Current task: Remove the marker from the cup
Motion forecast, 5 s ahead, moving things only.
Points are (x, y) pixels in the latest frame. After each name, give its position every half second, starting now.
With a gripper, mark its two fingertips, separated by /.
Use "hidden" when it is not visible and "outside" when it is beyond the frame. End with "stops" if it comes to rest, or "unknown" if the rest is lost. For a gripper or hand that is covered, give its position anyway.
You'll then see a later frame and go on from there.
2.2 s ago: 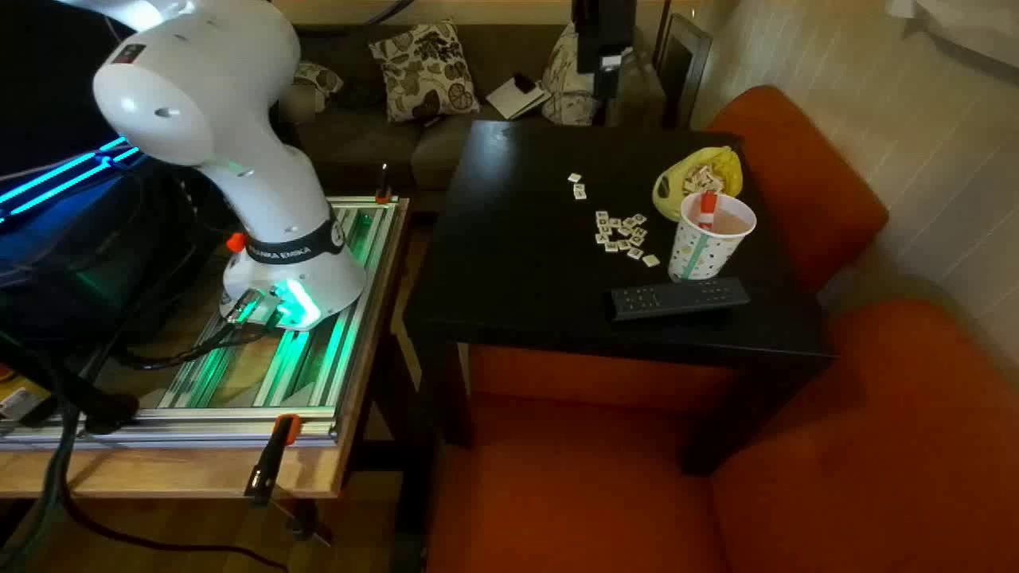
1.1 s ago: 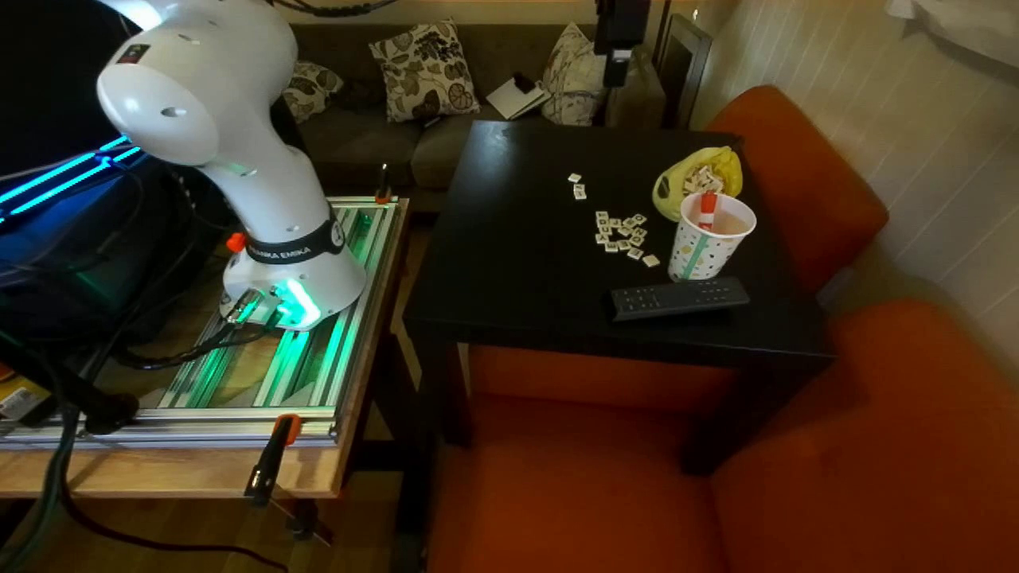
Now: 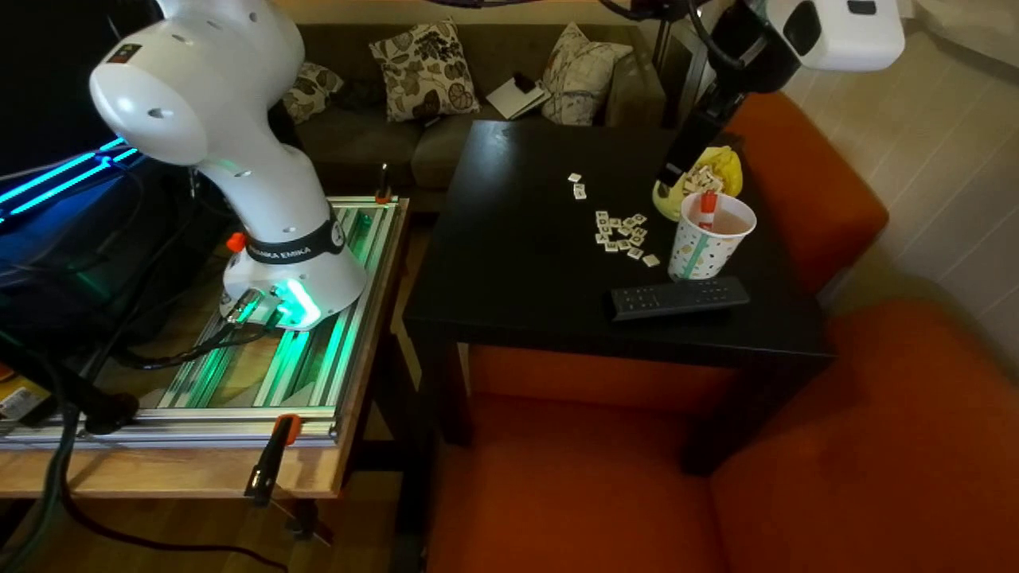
red marker: (702, 228) (702, 228) (702, 228) (702, 228) (702, 228) (702, 228) (702, 228) (702, 228) (702, 228) (704, 229) (726, 220)
gripper: (665, 182)/(696, 141) (669, 174)/(710, 139) (688, 169)/(748, 147) (701, 192)/(771, 181) (701, 205)/(768, 197) (694, 201)/(739, 195) (692, 207)/(730, 202) (692, 215)/(720, 211) (697, 219)/(725, 215) (693, 224)/(712, 221) (714, 210)/(728, 207)

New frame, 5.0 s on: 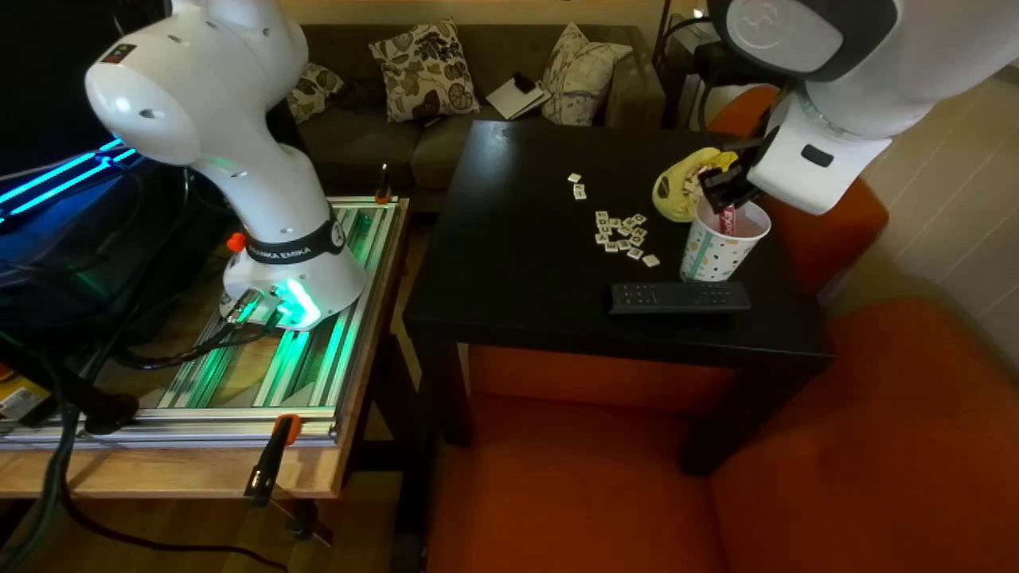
red marker: (726, 220) (728, 168) (697, 114) (682, 99) (674, 140) (649, 192) (624, 215) (615, 237) (617, 255) (618, 264) (613, 261)
gripper: (714, 210)/(728, 207) (711, 153)/(725, 146) (669, 98)/(678, 87) (660, 102)/(665, 90) (668, 134)/(673, 122) (627, 197)/(629, 186) (601, 217)/(603, 205) (594, 239)/(596, 228) (595, 259)/(598, 248) (597, 265)/(600, 252) (590, 268)/(599, 226)

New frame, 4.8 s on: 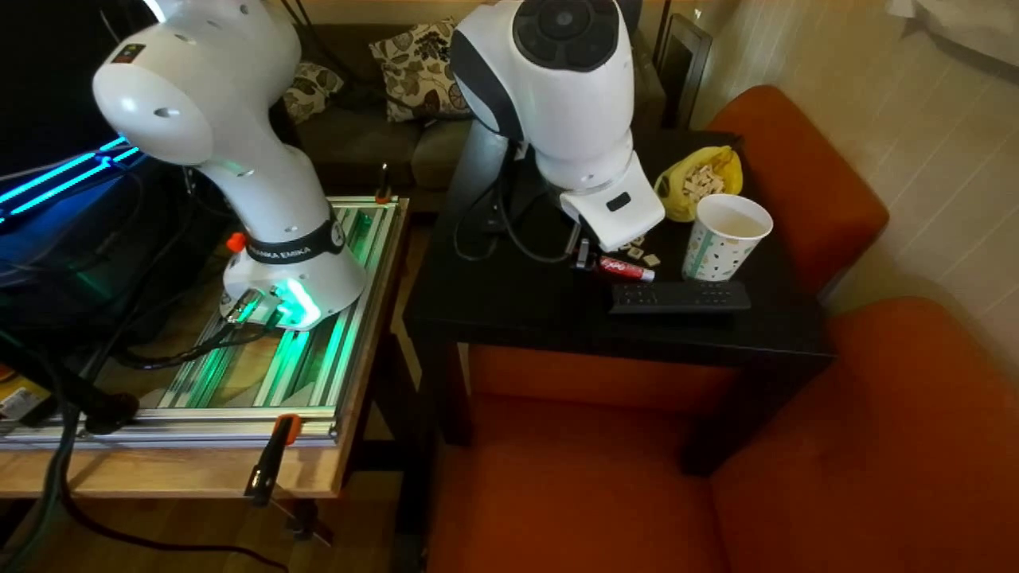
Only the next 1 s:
gripper: (592, 270)/(599, 239) (589, 260)/(602, 205) (569, 230)/(605, 177)

